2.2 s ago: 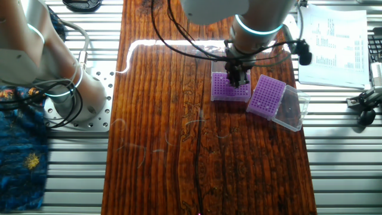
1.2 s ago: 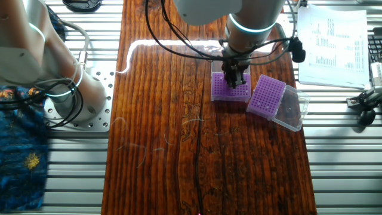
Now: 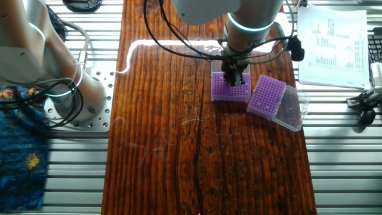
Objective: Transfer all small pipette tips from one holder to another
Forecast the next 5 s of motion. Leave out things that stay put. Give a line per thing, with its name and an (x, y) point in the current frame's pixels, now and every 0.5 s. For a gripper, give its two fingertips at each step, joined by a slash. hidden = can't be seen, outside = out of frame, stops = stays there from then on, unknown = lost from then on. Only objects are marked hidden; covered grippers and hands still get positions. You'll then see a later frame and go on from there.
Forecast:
small clear pipette tip: (230, 84) (230, 84) (232, 83) (236, 84) (247, 88) (261, 93) (267, 95) stops
gripper: (228, 83)/(228, 84) (228, 82)/(228, 83) (229, 79)/(229, 80) (233, 81)/(233, 82) (249, 86)/(249, 87) (264, 92)/(264, 93) (268, 94)/(268, 95) (267, 92)/(267, 93) (266, 92)/(266, 93) (264, 94)/(265, 94) (263, 94)/(264, 95)

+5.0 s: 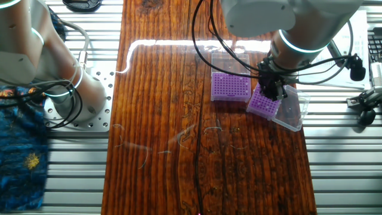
gripper: (263, 94)/(264, 95) (264, 94)/(264, 95) (262, 91)/(265, 97) (255, 83)/(257, 88) (245, 83)/(247, 88) (245, 84)/(247, 88) (245, 84)/(245, 84) (245, 81)/(247, 86) stops

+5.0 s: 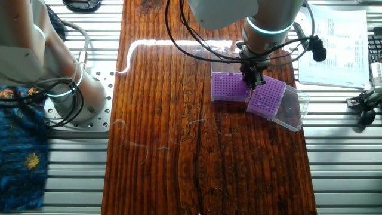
small clear pipette tip: (246, 84) (246, 84) (246, 84) (248, 83) (254, 83) (265, 83) stops
gripper: (247, 82)/(248, 87) (247, 84)/(247, 86) (248, 84)/(248, 84) (249, 81)/(249, 82) (254, 82)/(255, 83) (268, 81)/(268, 82) (270, 84)/(270, 85) stops

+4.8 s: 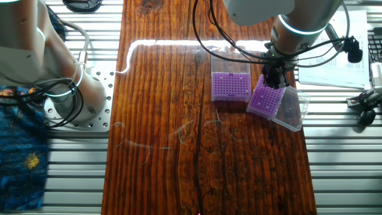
gripper: (267, 85)/(267, 86) (267, 85)/(267, 87) (265, 82)/(267, 87) (253, 79)/(255, 85) (247, 75)/(249, 81) (245, 76)/(246, 81) (244, 78)/(245, 80) stops

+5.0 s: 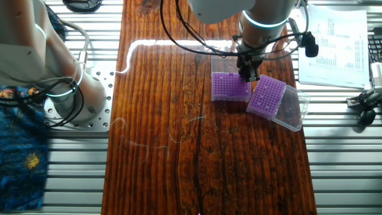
small clear pipette tip: (241, 78) (243, 77) (248, 74) (260, 72) (264, 73) (272, 75) (272, 75) (270, 75) (267, 75) (265, 76) (264, 77)
gripper: (244, 79)/(244, 80) (245, 77)/(245, 77) (249, 74)/(249, 75) (261, 71)/(261, 72) (265, 73)/(265, 74) (274, 75)/(274, 75) (273, 75)/(274, 76) (271, 74)/(271, 74) (268, 75)/(268, 76) stops

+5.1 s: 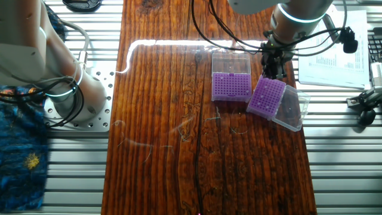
small clear pipette tip: (246, 93) (246, 93) (246, 93) (246, 93) (246, 93) (246, 93) (246, 93) (247, 93) (248, 92) (249, 92) (255, 90)
gripper: (266, 76)/(266, 77) (266, 76)/(266, 77) (265, 76)/(267, 80) (258, 82)/(260, 88) (247, 88)/(249, 94) (246, 90)/(248, 95) (246, 90)/(248, 95) (246, 92)/(248, 94) (247, 93)/(247, 93) (249, 89)/(249, 90) (259, 87)/(259, 88)

